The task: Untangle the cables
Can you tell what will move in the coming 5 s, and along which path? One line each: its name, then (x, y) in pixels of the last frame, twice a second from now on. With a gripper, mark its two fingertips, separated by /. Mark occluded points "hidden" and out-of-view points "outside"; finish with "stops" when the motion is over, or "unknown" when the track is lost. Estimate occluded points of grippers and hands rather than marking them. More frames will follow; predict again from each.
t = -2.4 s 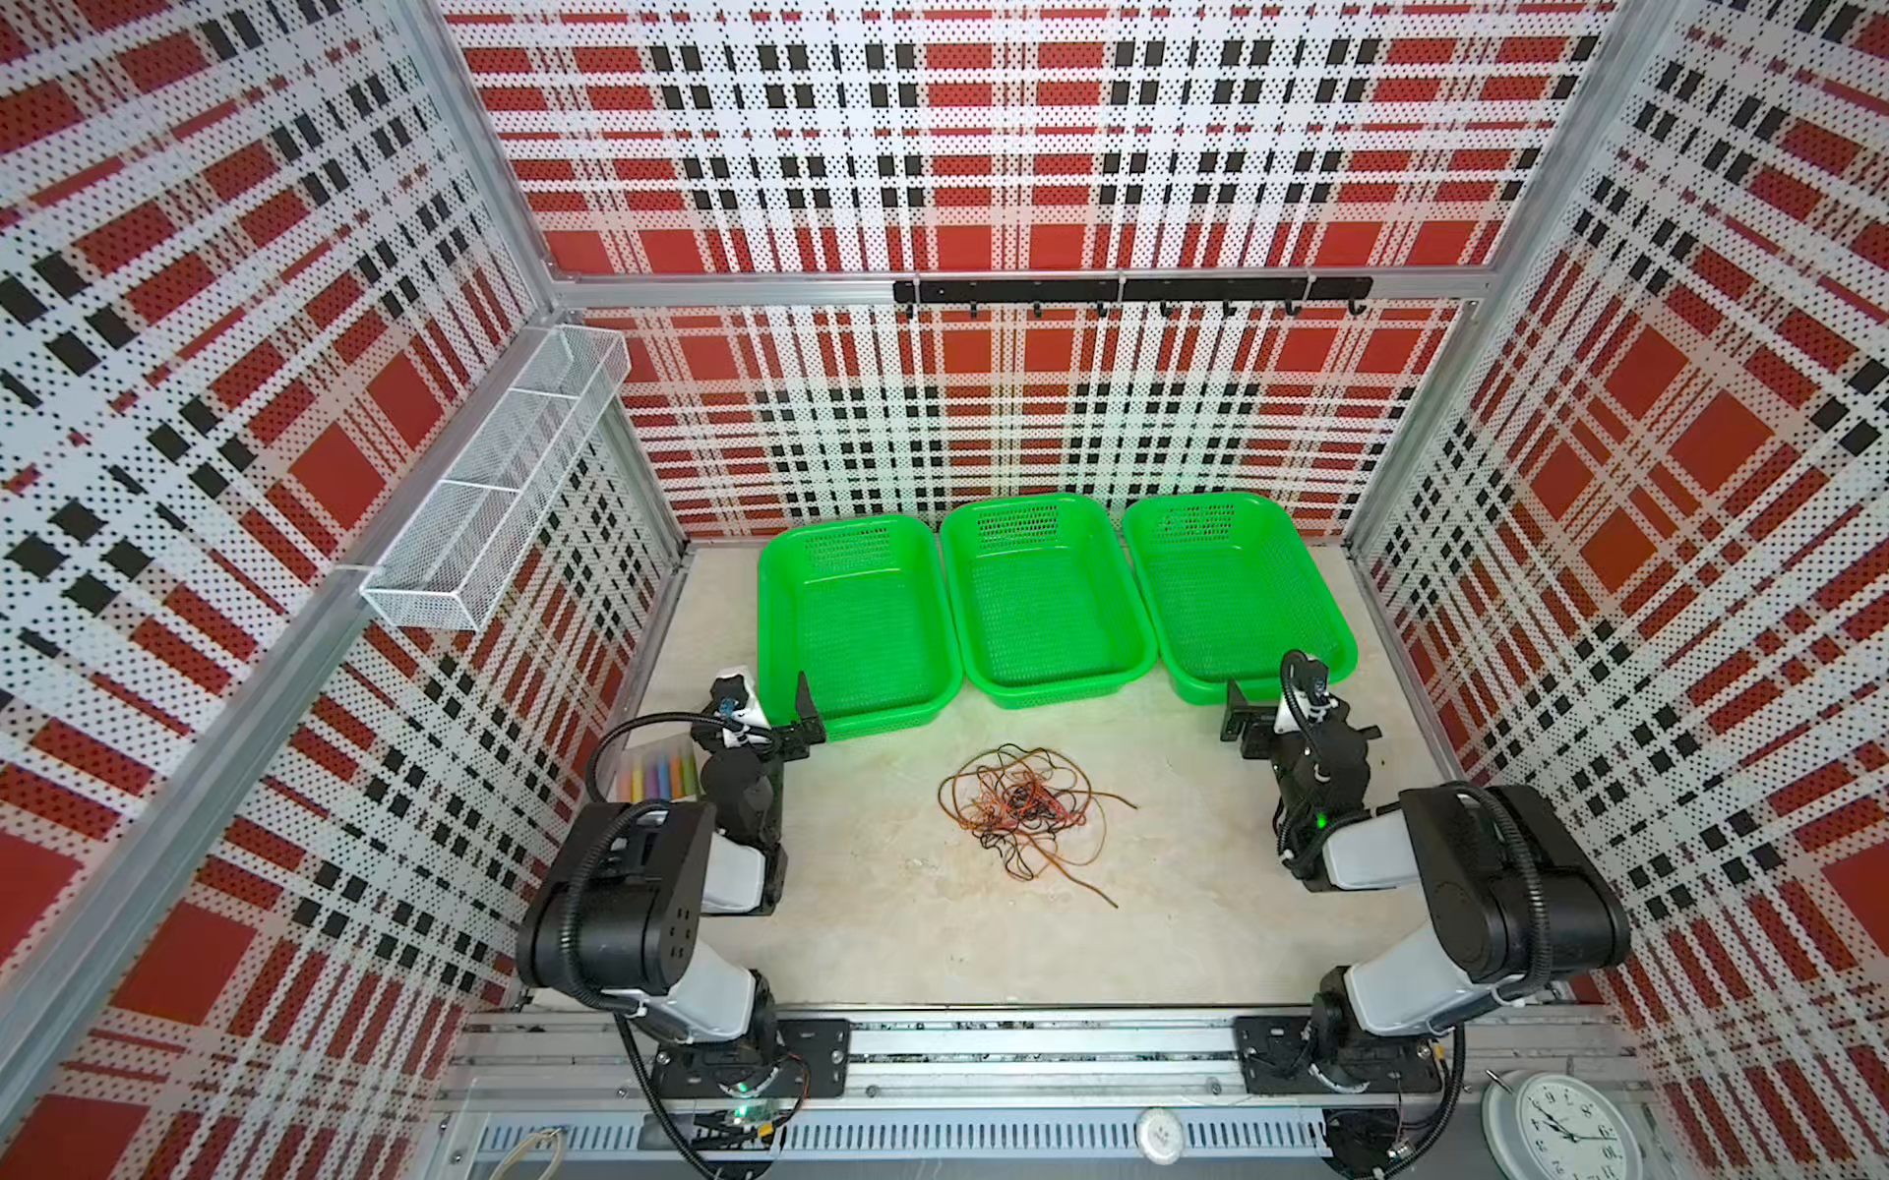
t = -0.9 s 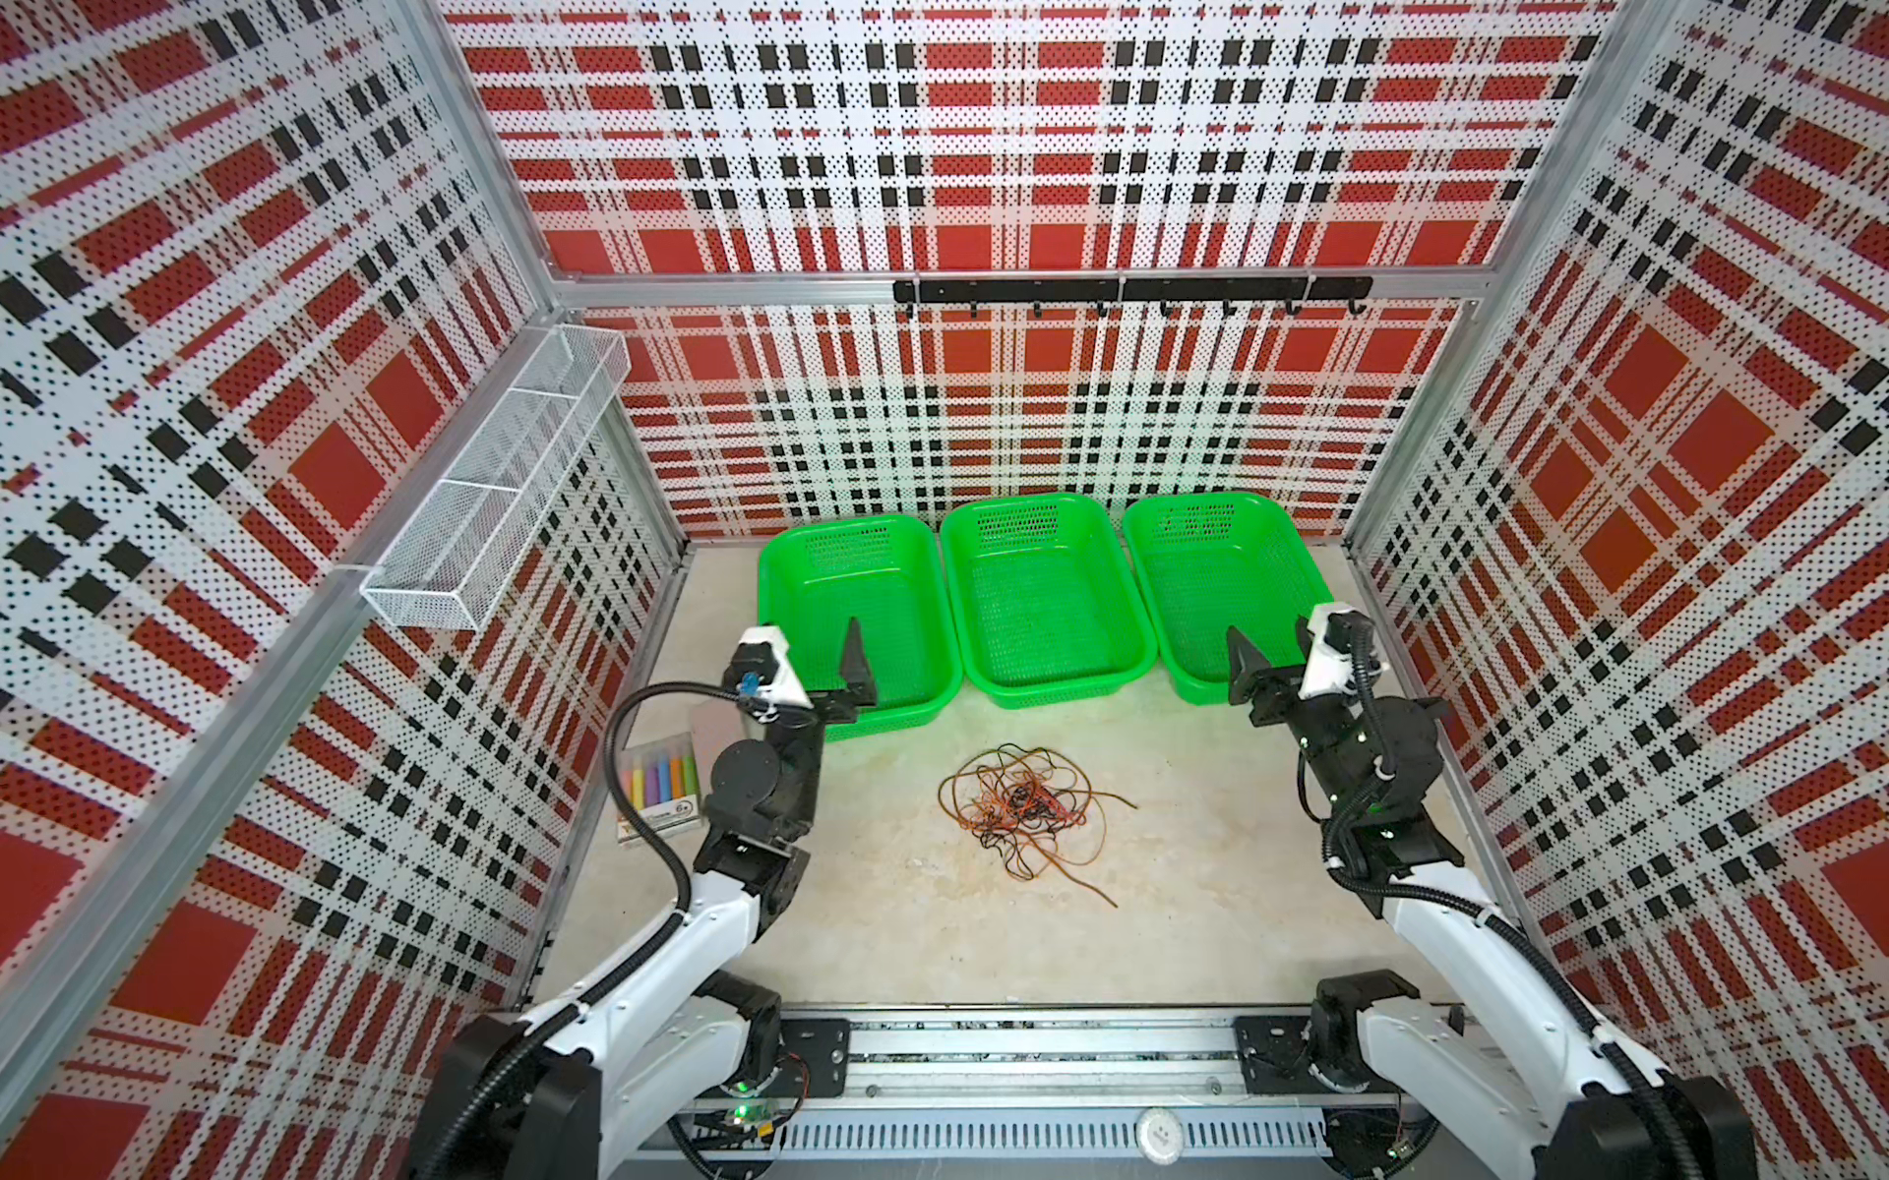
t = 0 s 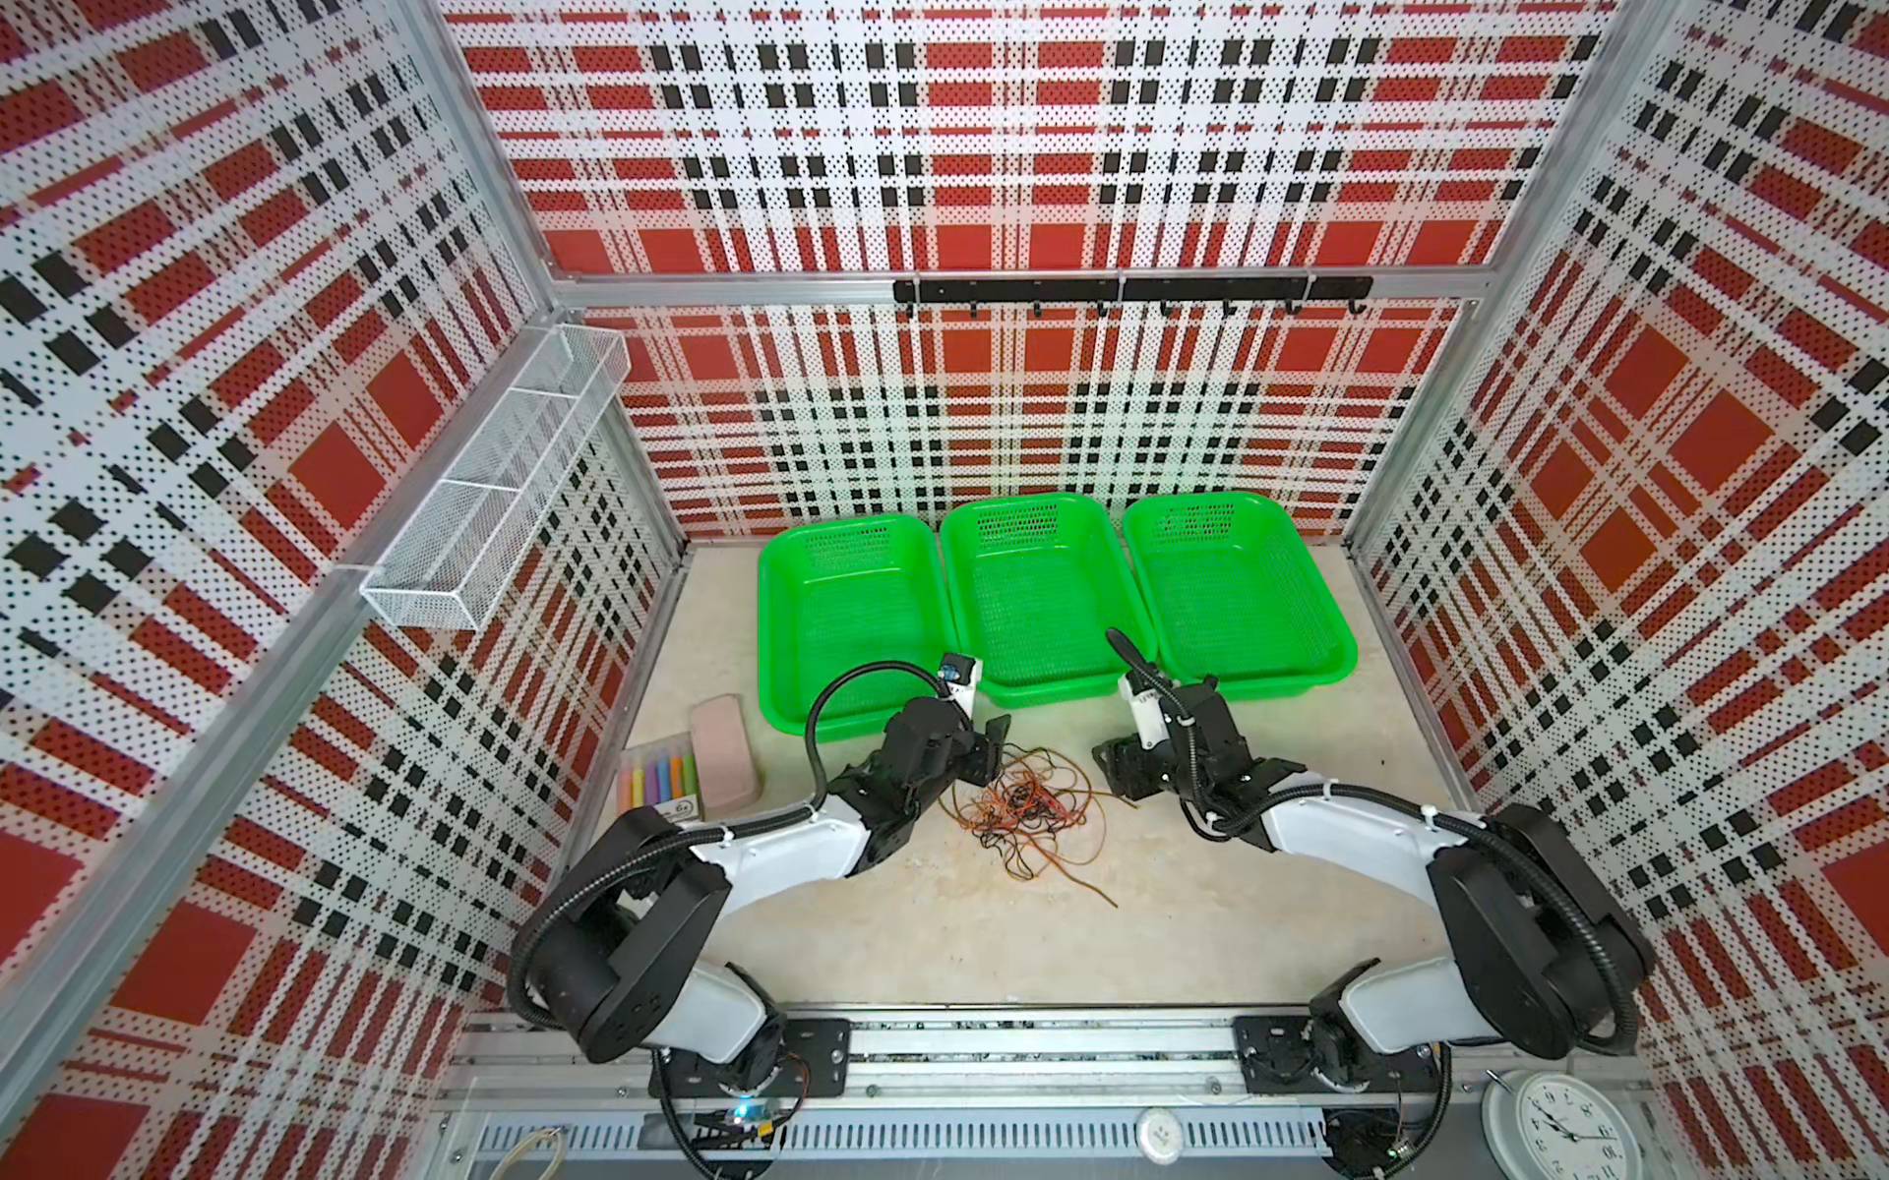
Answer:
red cable: (1030, 811) (1030, 811) (1030, 811) (1058, 781) (1079, 739) (1083, 718) (1086, 746) (1084, 772) (1096, 786) (1101, 779) (1110, 755)
red cable: (1021, 802) (1021, 802) (1021, 802) (1054, 774) (1074, 743) (1077, 729) (1077, 757) (1080, 787) (1096, 803) (1101, 796) (1110, 776)
orange cable: (1027, 808) (1027, 808) (1027, 808) (1058, 780) (1079, 747) (1080, 732) (1080, 760) (1080, 787) (1096, 803) (1101, 794) (1110, 776)
black cable: (1018, 805) (1018, 805) (1018, 805) (1049, 782) (1068, 756) (1075, 747) (1082, 772) (1088, 799) (1104, 808) (1107, 805) (1122, 779)
robot's left gripper: (967, 709)/(1009, 723) (954, 727)/(995, 741) (961, 725)/(1007, 745) (964, 723)/(1013, 750) (996, 717)/(1047, 752) (980, 700)/(1028, 727) (939, 663)/(985, 689) (1004, 713)/(1038, 757) (1036, 758)/(1065, 806) (1057, 750)/(1091, 799) (1068, 750)/(1106, 794)
robot's right gripper: (1093, 755)/(1133, 743) (1061, 774)/(1092, 754) (1064, 758)/(1074, 751) (1094, 713)/(1097, 711) (1102, 680)/(1105, 678) (1109, 640)/(1112, 637) (1105, 672)/(1107, 669) (1093, 695)/(1095, 692) (1096, 696)/(1098, 693) (1098, 684)/(1100, 681) (1112, 660)/(1114, 657)

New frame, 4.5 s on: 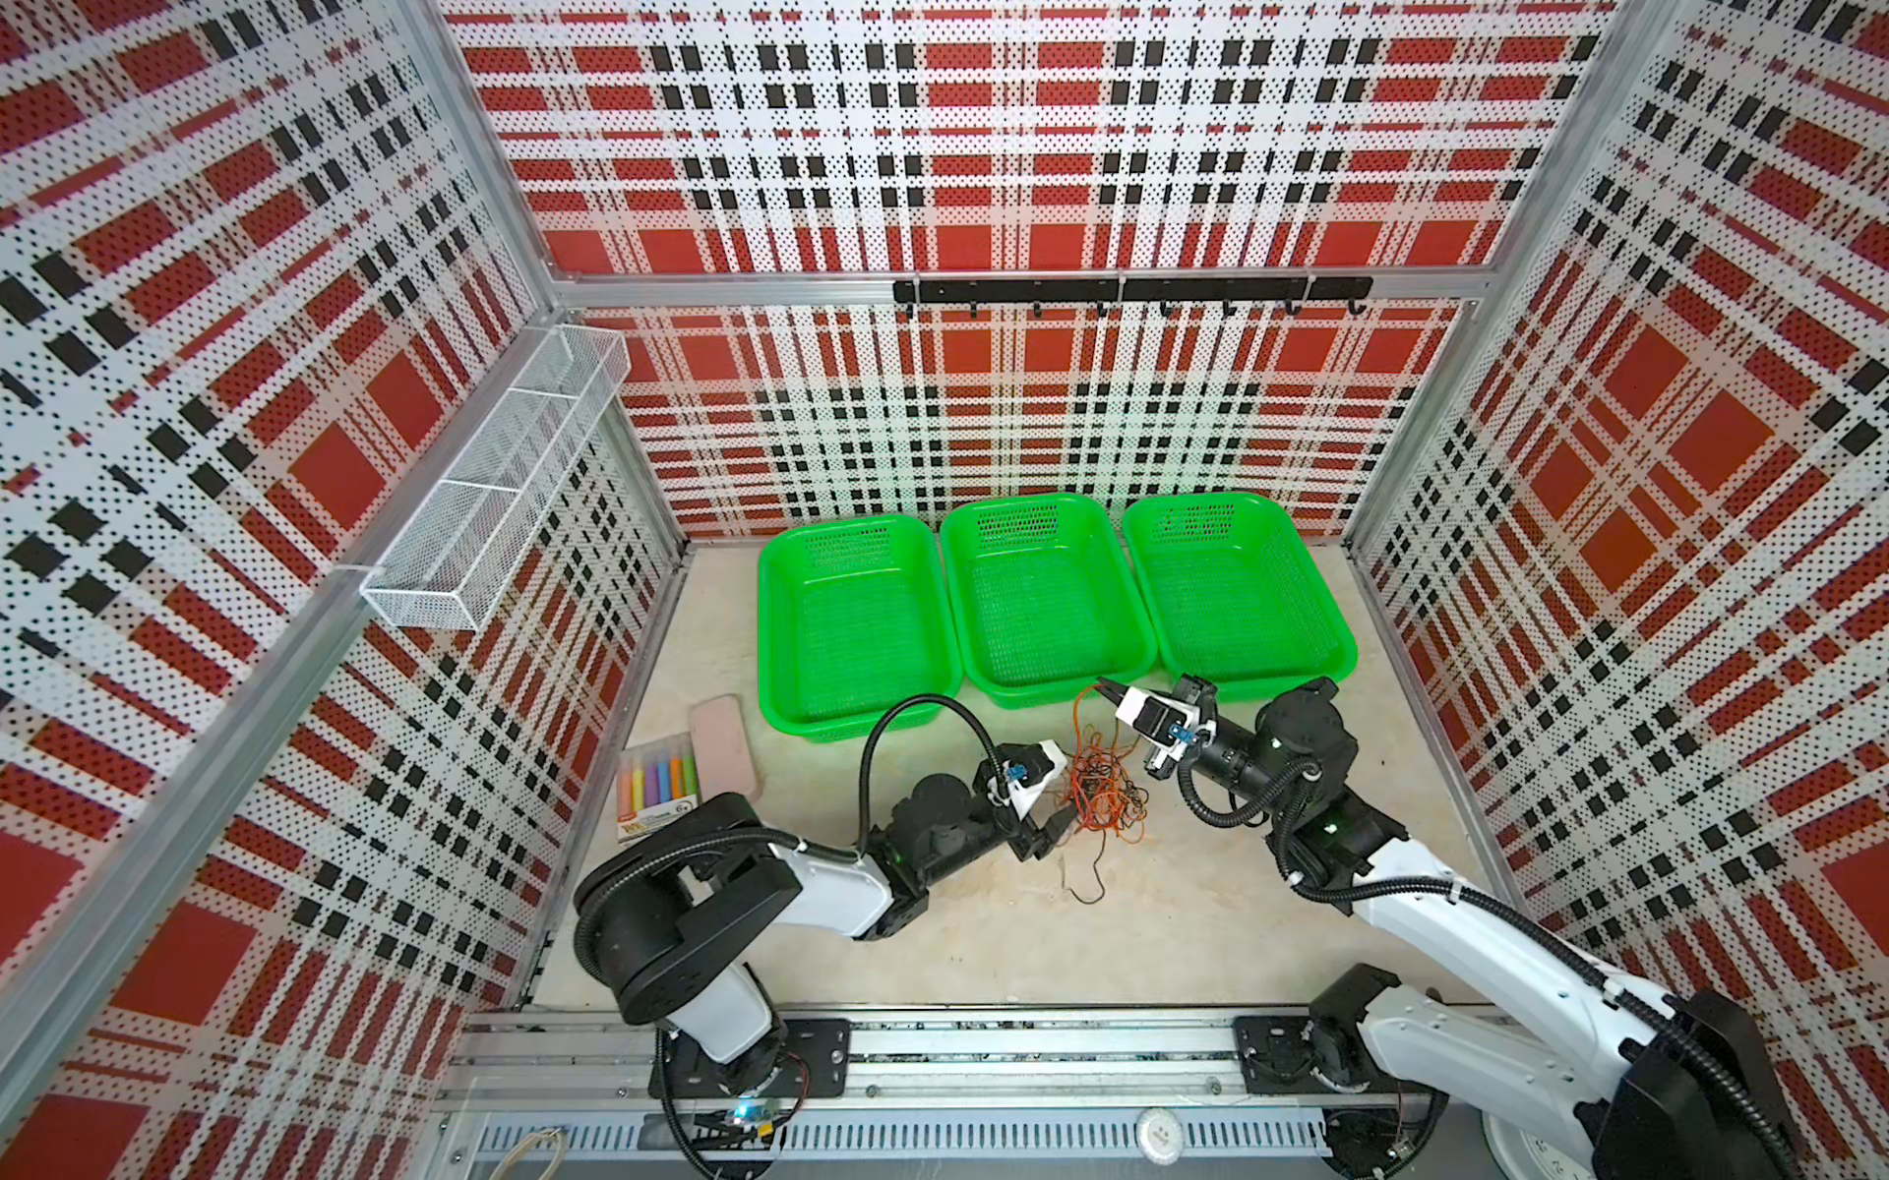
red cable: (1101, 779) (1110, 755) (1110, 737) (1137, 667) (1148, 628) (1139, 635) (1131, 623) (1150, 582) (1220, 530) (1257, 514) (1211, 551)
red cable: (1101, 796) (1110, 776) (1107, 770) (1131, 715) (1139, 686) (1117, 689) (1091, 694) (1051, 713) (1036, 753) stops
orange cable: (1101, 794) (1110, 776) (1107, 767) (1131, 712) (1141, 684) (1122, 690) (1095, 696) (1050, 716) (1033, 754) stops
black cable: (1107, 805) (1122, 779) (1116, 770) (1136, 718) (1139, 695) (1113, 706) (1081, 722) (1044, 731) (1025, 756) stops
robot's left gripper: (1057, 750)/(1091, 799) (1067, 750)/(1106, 794) (1086, 753)/(1098, 767) (1054, 753)/(1058, 758) (1087, 692)/(1141, 752) (1097, 675)/(1142, 711) (1098, 693)/(1101, 695) (1041, 717)/(1043, 719) (1020, 730)/(1022, 732) (1018, 738)/(1020, 740) (1032, 745)/(1034, 747)
robot's right gripper: (1098, 685)/(1099, 681) (1112, 660)/(1114, 657) (1126, 634)/(1129, 631) (1210, 522)/(1214, 521) (1176, 539)/(1179, 536) (1162, 549)/(1165, 547) (1157, 543)/(1159, 542) (1247, 445)/(1250, 444) (1352, 409)/(1357, 408) (1392, 330)/(1397, 329) (1331, 422)/(1334, 422)

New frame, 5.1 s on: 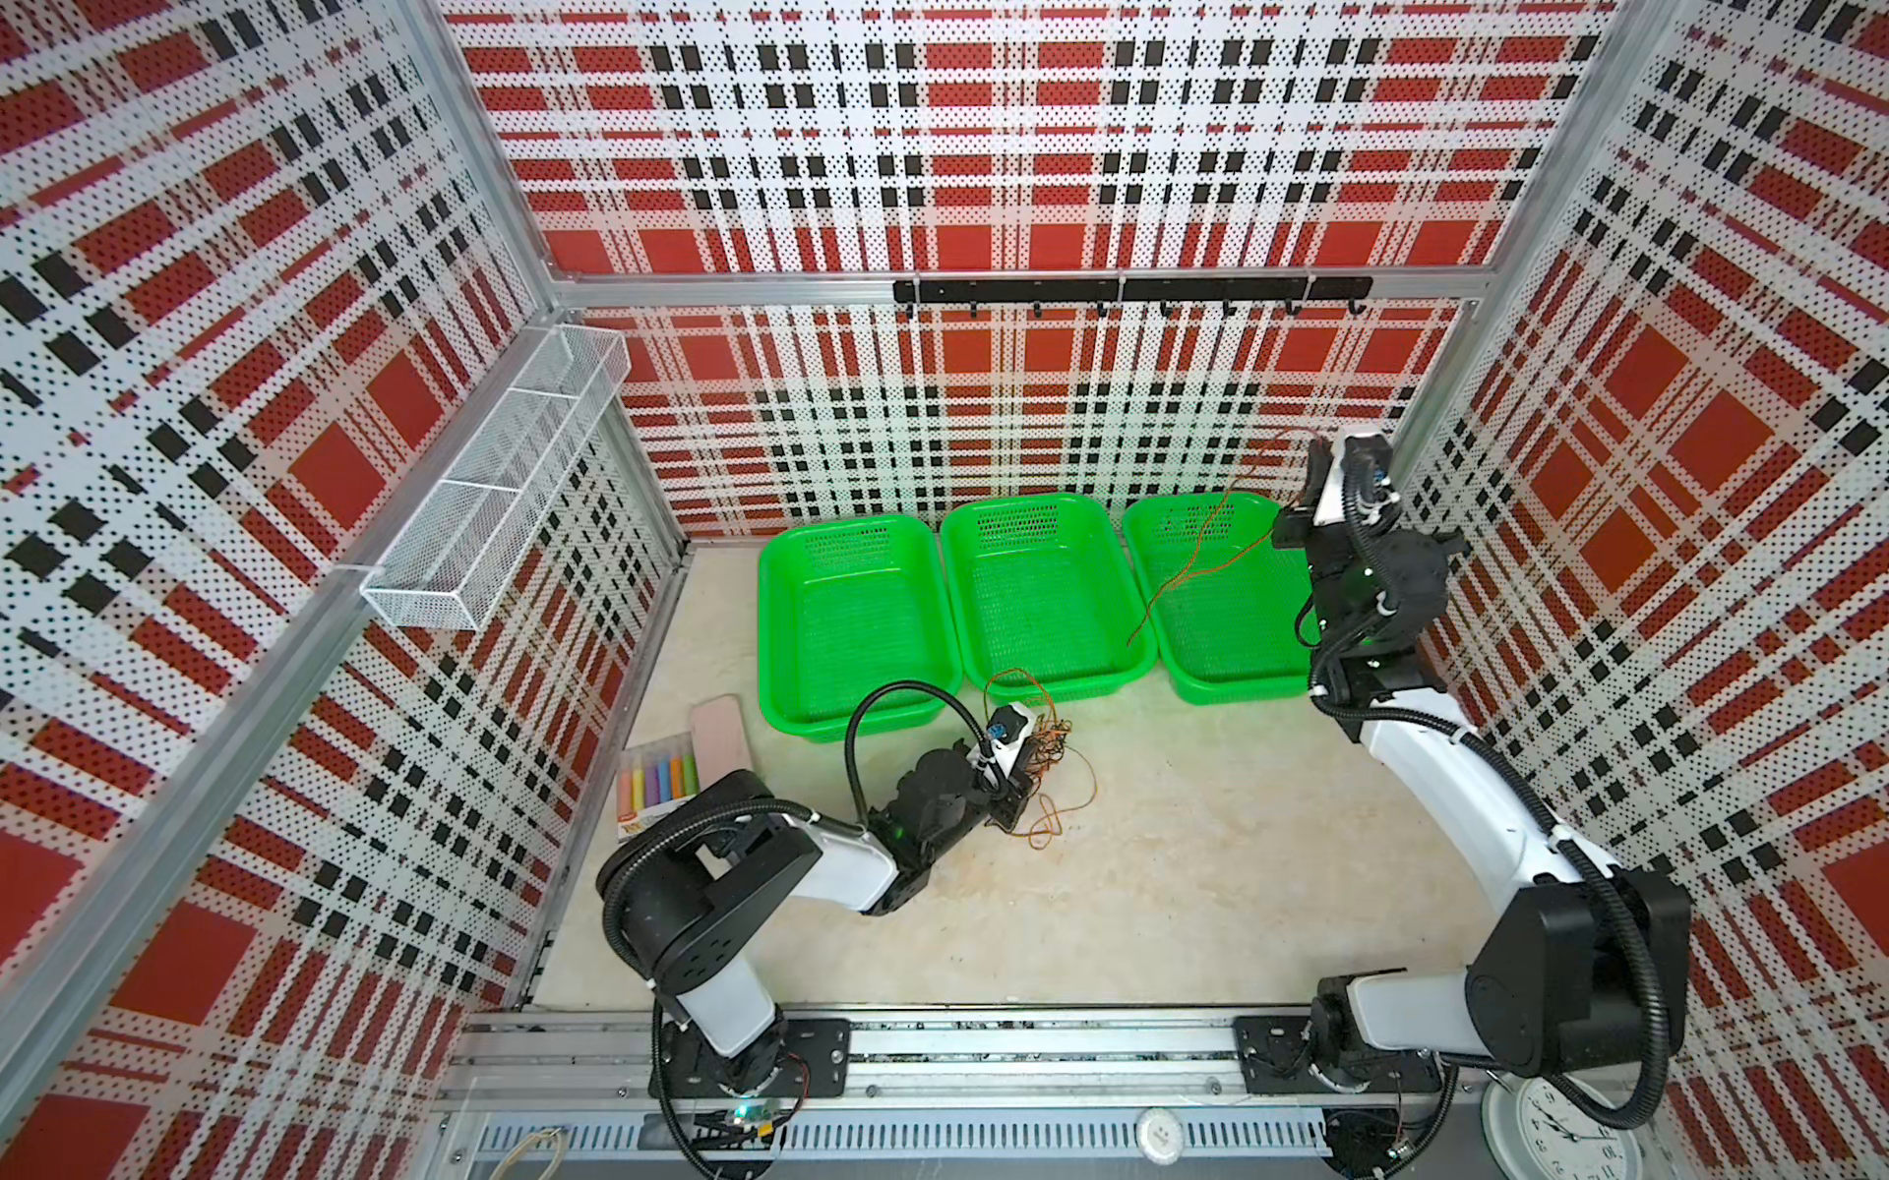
red cable: (1198, 560) (1140, 573) (1082, 586) (1024, 599) (1032, 589) stops
red cable: (1033, 761) (1034, 765) (1035, 769) (1036, 773) (1046, 775) (1069, 769) (1074, 763) (1074, 758) (1074, 756) (1074, 752) (1098, 684)
orange cable: (1033, 761) (1034, 764) (1035, 767) (1036, 770) (1048, 782) (1074, 785) (1080, 782) (1080, 778) (1078, 777) (1077, 776) (1057, 785)
black cable: (1030, 755) (1030, 758) (1030, 761) (1030, 764) (1047, 779) (1074, 786) (1082, 786) (1083, 784) (1081, 783) (1080, 782) (1054, 773)
robot's left gripper: (1035, 743)/(1037, 745) (1044, 737)/(1046, 739) (1030, 752)/(1033, 754) (1024, 751)/(1026, 753) (1040, 768)/(1043, 771) (1068, 775)/(1070, 778) (1081, 772)/(1082, 775) (1081, 774)/(1083, 777) (1082, 776)/(1084, 778) (1085, 772)/(1087, 775) (1032, 766)/(1034, 768)
robot's right gripper: (1312, 443)/(1316, 442) (1252, 461)/(1256, 460) (1148, 410)/(1151, 409) (1054, 538)/(1112, 514) (1075, 548)/(1130, 513) (1074, 708)/(1090, 697) (1076, 717)/(1095, 707) (1096, 709)/(1127, 700) (1090, 713)/(1109, 711) (1095, 710)/(1097, 710) (1174, 600)/(1177, 600)

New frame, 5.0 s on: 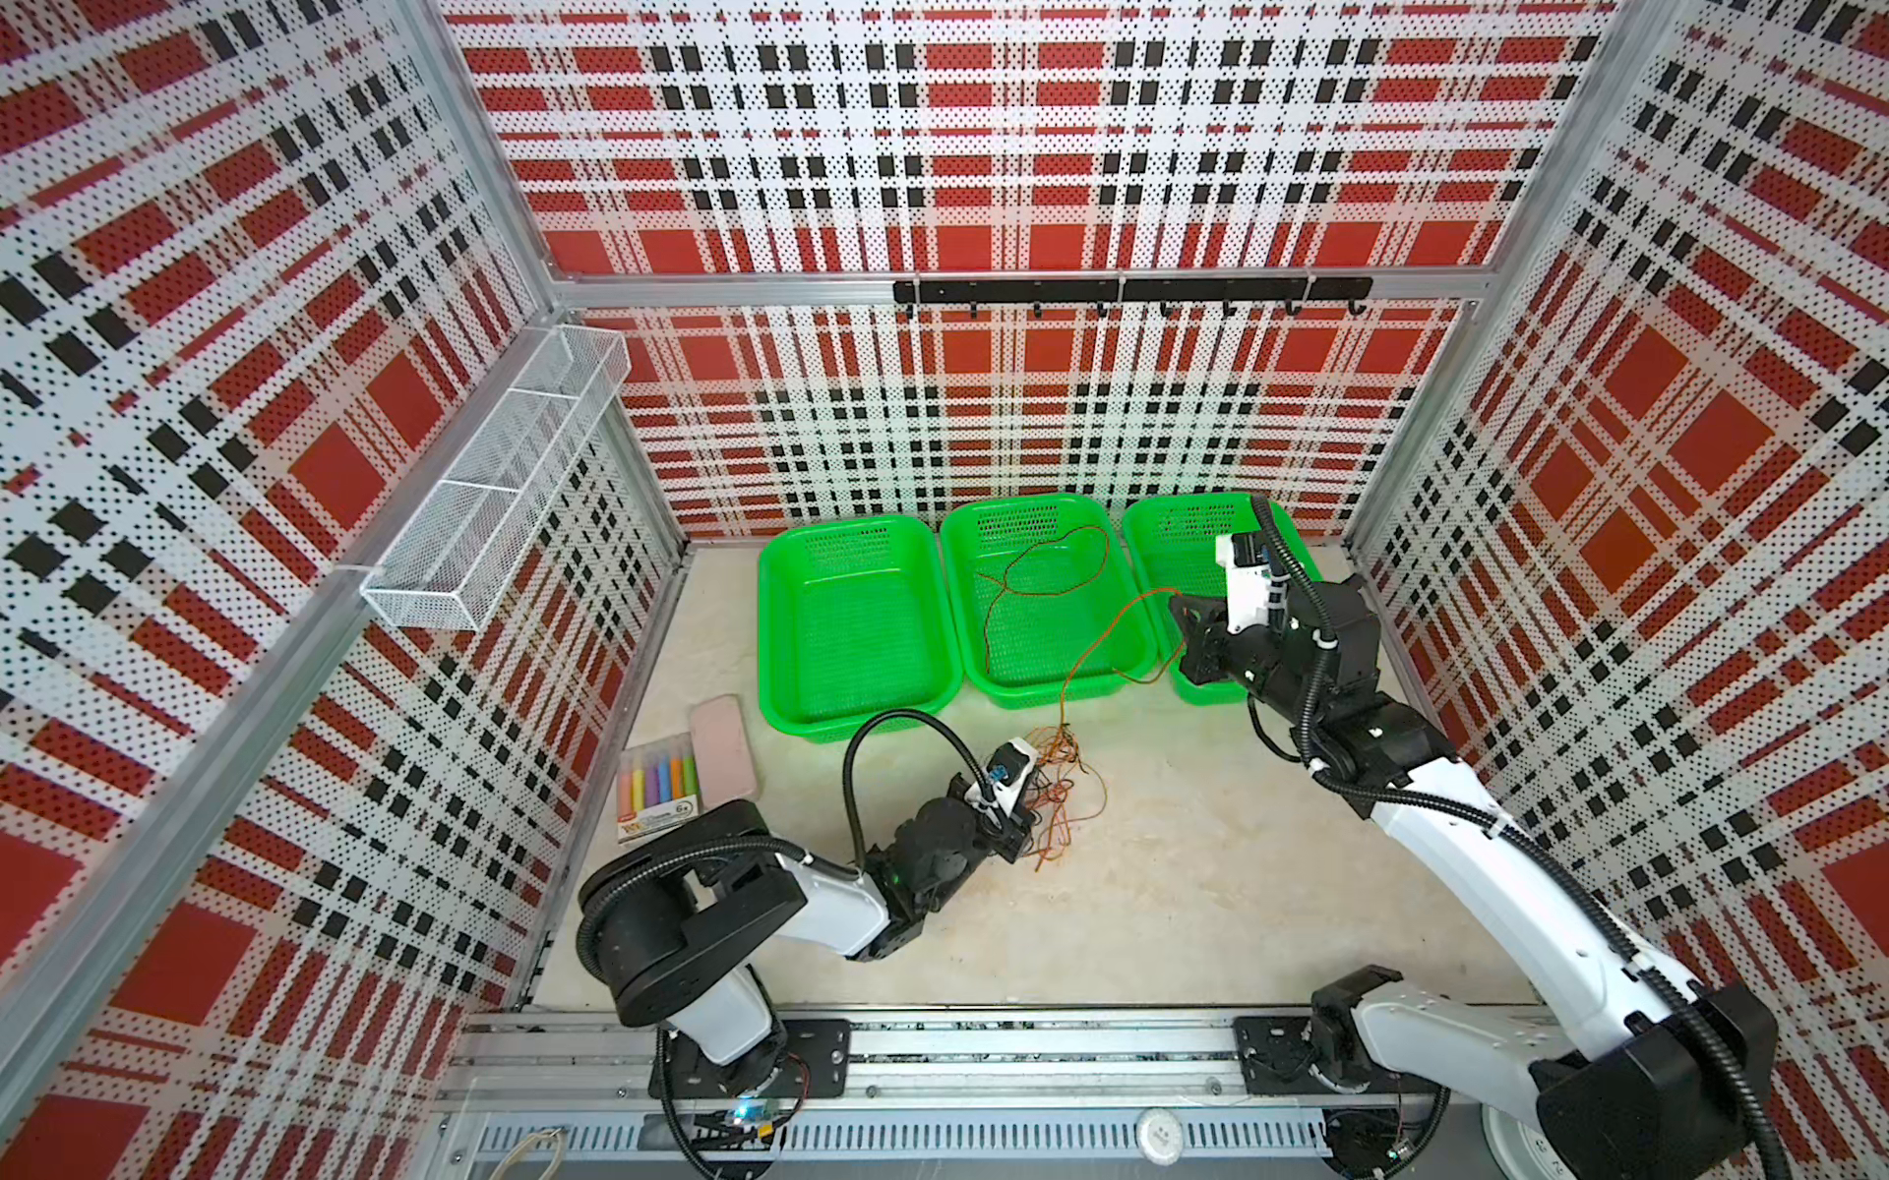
red cable: (1098, 684) (1116, 649) (1122, 625) (1102, 620) (1092, 609) (1091, 613) (1089, 649) (1063, 664) (1063, 681) (1071, 687) (1052, 650)
orange cable: (1057, 785) (1039, 776) (1051, 764) (1055, 766) (1053, 771) (1044, 774) (1036, 770) (1024, 743) (1036, 746) (1045, 755) (1047, 758)
black cable: (1054, 773) (1036, 761) (1051, 752) (1053, 758) (1049, 768) (1037, 775) (1024, 773) (1018, 714) (1024, 729) (1033, 743) (1033, 741)
robot's left gripper: (1032, 766)/(1034, 768) (1012, 749)/(1014, 751) (1031, 743)/(1040, 749) (1031, 748)/(1070, 782) (1037, 707)/(1075, 738) (1056, 628)/(1097, 652) (1064, 616)/(1066, 617) (1059, 566)/(1061, 567) (1076, 578)/(1078, 579) (1099, 590)/(1101, 593) (1081, 545)/(1082, 547)
robot's right gripper: (1174, 601)/(1177, 600) (1210, 542)/(1214, 541) (1209, 509)/(1212, 508) (1141, 511)/(1144, 509) (1141, 488)/(1144, 486) (1124, 499)/(1126, 496) (1141, 573)/(1164, 552) (1146, 694)/(1213, 657) (1096, 715)/(1135, 663) (1062, 703)/(1077, 669) (1073, 704)/(1074, 702)

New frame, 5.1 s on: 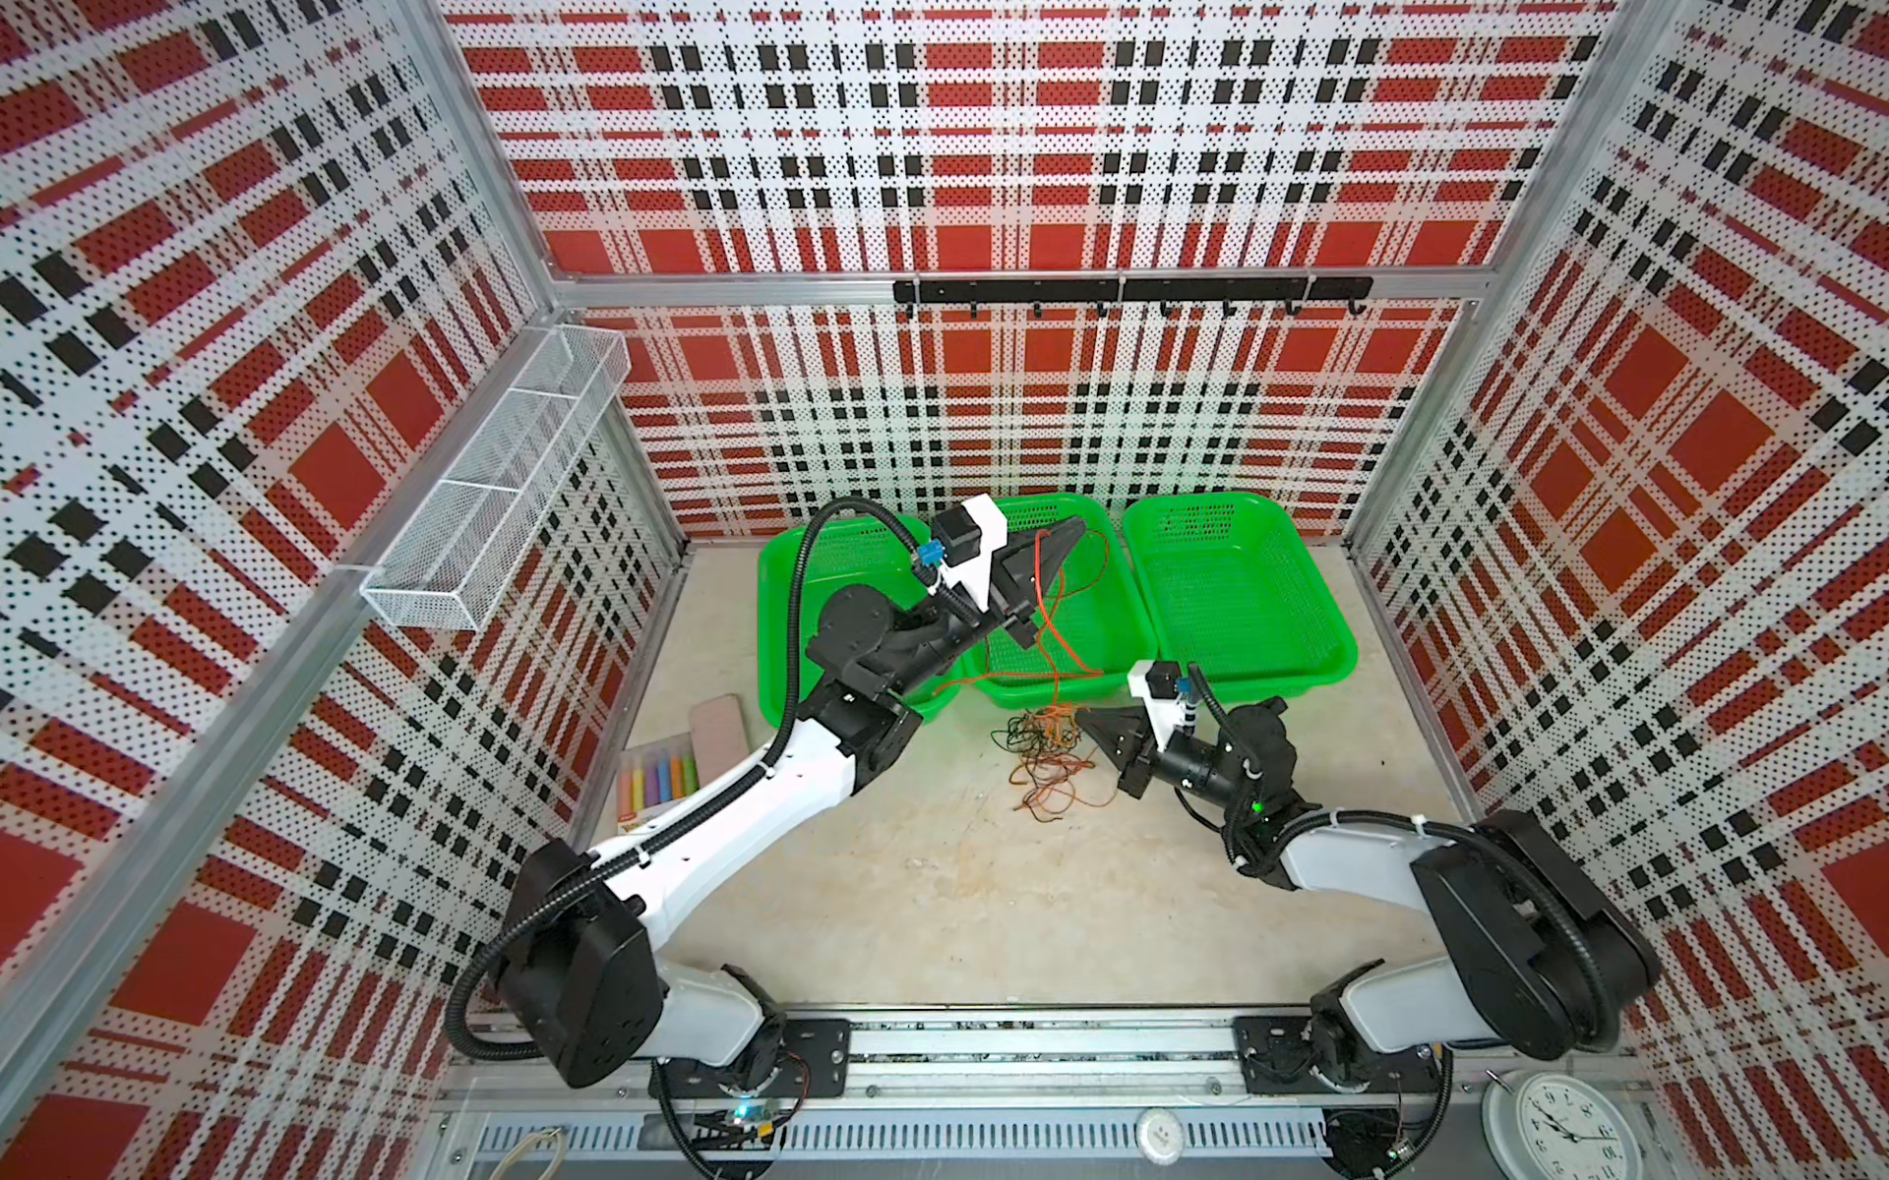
red cable: (1048, 643) (1049, 588) (1055, 567) (1069, 581) (1050, 581) (1060, 583) (1057, 589) (1047, 587) stops
black cable: (1033, 740) (1038, 777) (1042, 773) (1047, 773) (1051, 763) (1053, 758) (1066, 753) (1081, 746) stops
robot's left gripper: (1079, 522)/(1081, 524) (1072, 422)/(1074, 424) (1062, 458)/(1064, 459) (1039, 493)/(1098, 512) (967, 495)/(1035, 523) (1053, 478)/(1113, 507) (992, 583)/(1047, 597) (1001, 552)/(1054, 575) (1049, 702)/(1067, 729) (1064, 710)/(1080, 743) (1077, 721)/(1087, 747)
robot's right gripper: (1076, 718)/(1077, 716) (1085, 759)/(1087, 758) (1098, 745)/(1099, 743) (1105, 750)/(1107, 749) (1098, 718)/(1100, 717) (1092, 709)/(1093, 708) (1112, 710)/(1113, 709) (1128, 694)/(1130, 694) (1109, 693)/(1110, 691) (1097, 709)/(1098, 707) (1102, 709)/(1104, 707)

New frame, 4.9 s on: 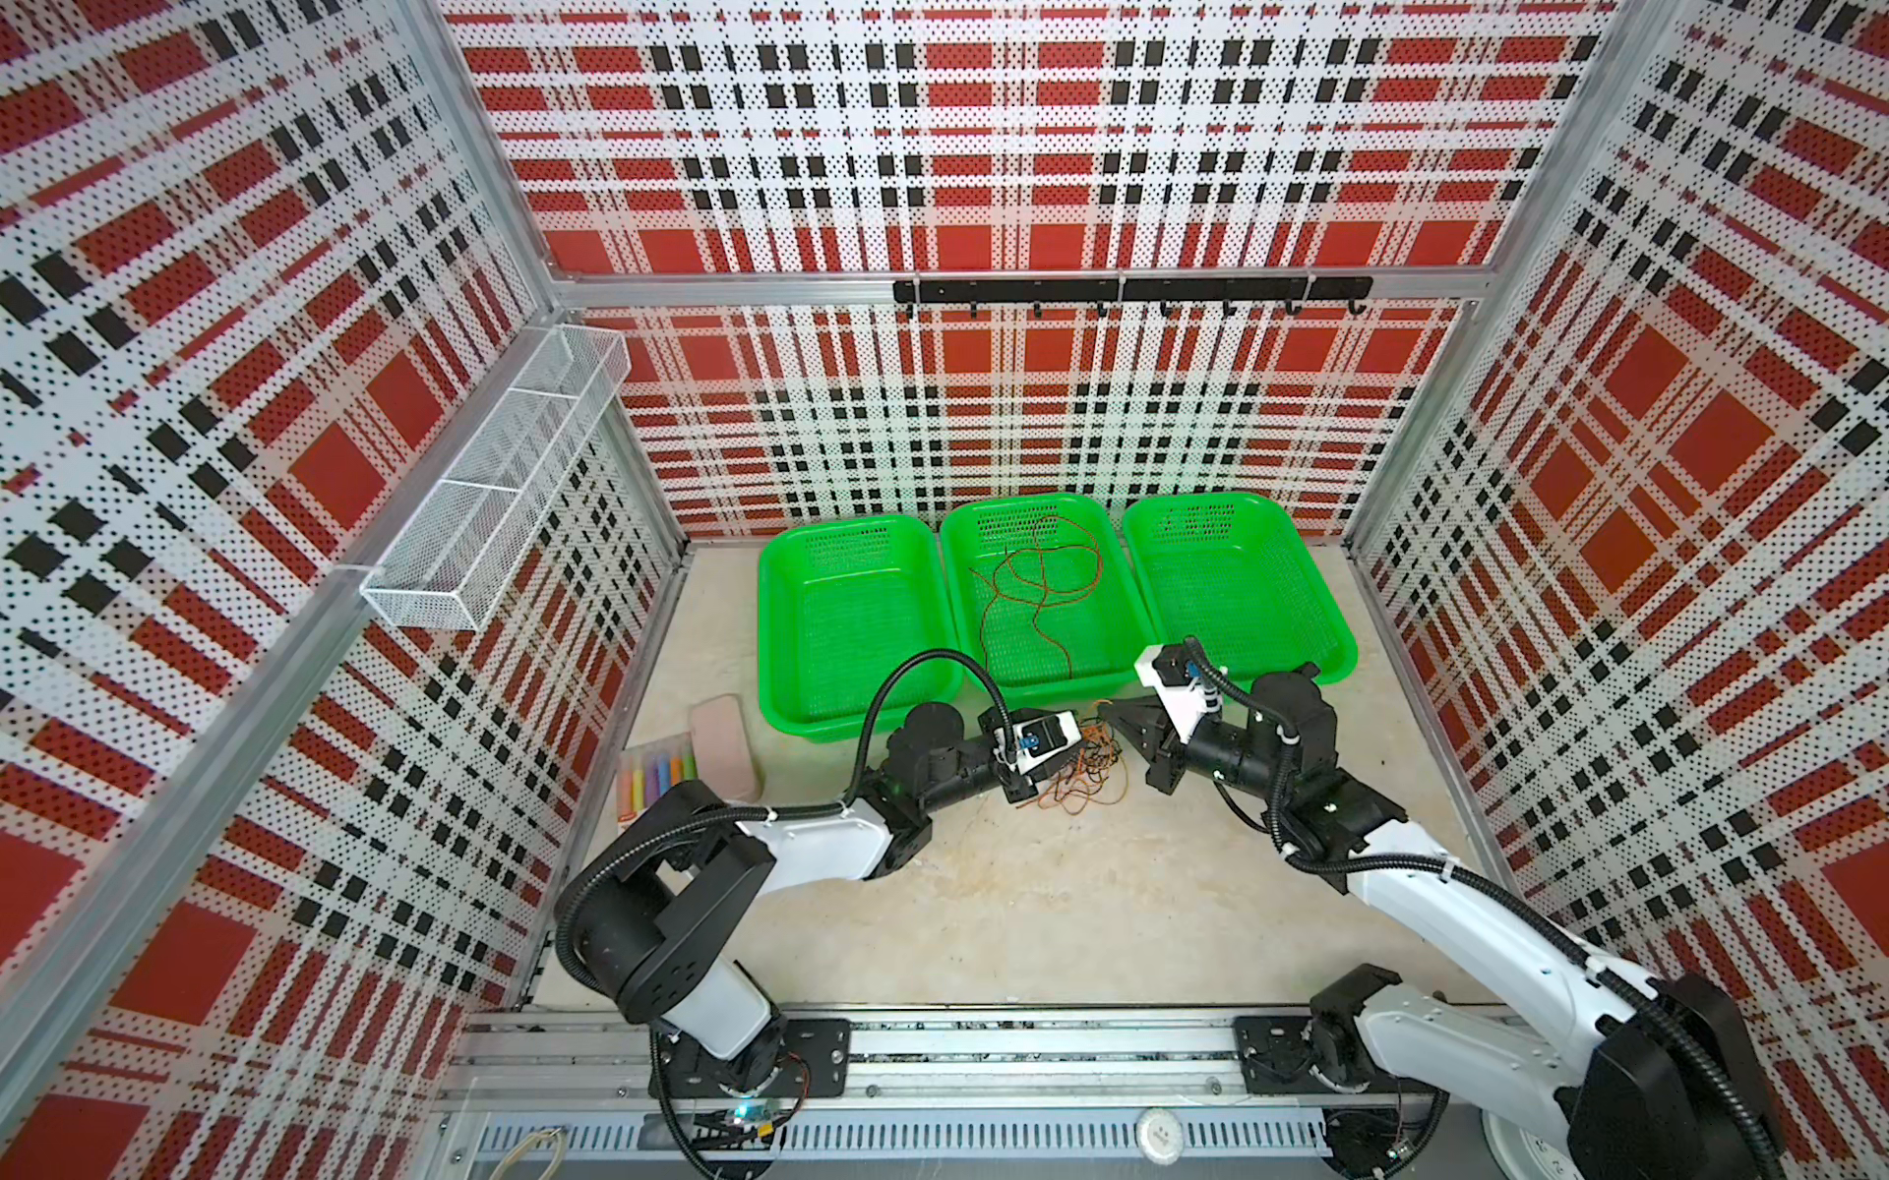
orange cable: (1083, 758) (1095, 752) (1092, 758) (1080, 770) (1085, 770) (1087, 759) (1089, 707) (1060, 676) (1047, 671) (1042, 690) (1040, 694)
black cable: (1089, 749) (1101, 743) (1098, 752) (1089, 773) (1094, 773) (1098, 767) (1115, 737) (1110, 746) (1112, 753) (1104, 782) (1087, 793)
robot's left gripper: (1076, 716)/(1087, 743) (1079, 736)/(1088, 765) (1073, 720)/(1085, 760) (1050, 708)/(1059, 747) (1068, 743)/(1072, 778) (1076, 757)/(1076, 760) (1006, 702)/(1007, 704) (915, 645)/(917, 646) (892, 613)/(894, 615) (971, 617)/(973, 618) (1007, 604)/(1009, 606)
robot's right gripper: (1099, 710)/(1101, 708) (1111, 703)/(1112, 701) (1110, 717)/(1112, 714) (1103, 730)/(1104, 728) (1101, 733)/(1102, 731) (1114, 712)/(1115, 710) (1201, 657)/(1204, 657) (1212, 690)/(1215, 690) (1203, 717)/(1206, 717) (1178, 737)/(1209, 725) (1159, 732)/(1193, 709)

